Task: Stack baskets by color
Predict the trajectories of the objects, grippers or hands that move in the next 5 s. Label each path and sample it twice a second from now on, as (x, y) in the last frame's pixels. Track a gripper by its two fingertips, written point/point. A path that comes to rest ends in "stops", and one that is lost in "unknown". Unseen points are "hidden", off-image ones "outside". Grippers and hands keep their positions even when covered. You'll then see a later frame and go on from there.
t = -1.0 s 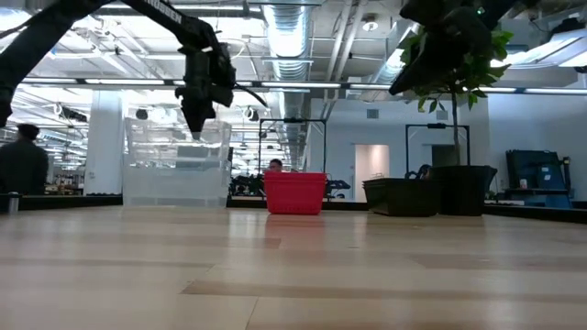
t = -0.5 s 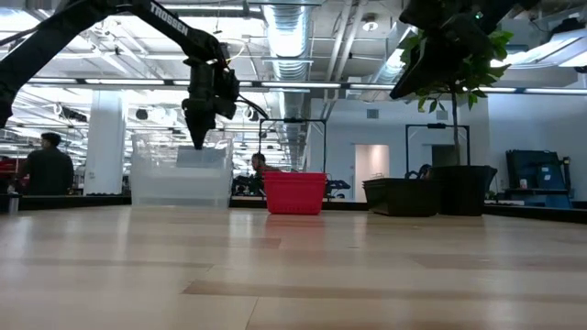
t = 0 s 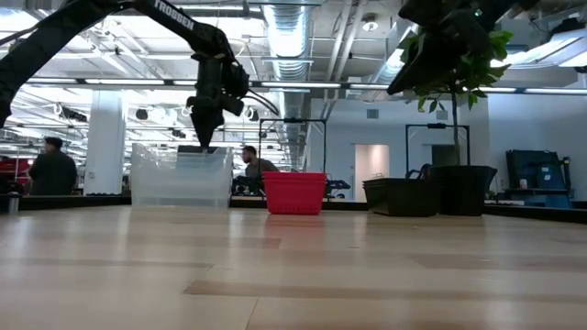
robot's left gripper: (204, 149)/(201, 148) (215, 152)/(212, 152) (213, 167)/(209, 166) (219, 155)/(215, 154) (248, 112)/(247, 107) (254, 22)/(254, 21) outside (231, 22)/(231, 22) (192, 37)/(192, 37) (165, 39)/(165, 39) (163, 72)/(163, 72)
robot's right gripper: (394, 90)/(388, 92) (397, 84)/(391, 87) (400, 87)/(394, 90) (395, 87)/(391, 90) (401, 56)/(397, 59) (429, 39)/(424, 45) (430, 45)/(426, 53) (428, 67)/(423, 75) (444, 81)/(443, 91) (453, 81)/(451, 91) (447, 96)/(446, 105)

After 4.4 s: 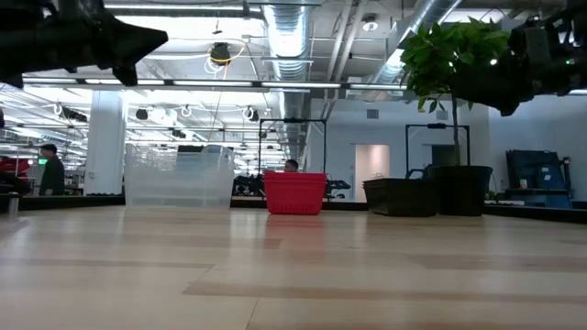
robot's left gripper: (170, 36)/(170, 36) (162, 63)/(162, 63) (162, 81)/(162, 81) (164, 94)/(164, 94) stops
robot's right gripper: (454, 82)/(452, 92) (447, 95)/(446, 104) (447, 99)/(446, 107) (446, 104)/(446, 111) stops

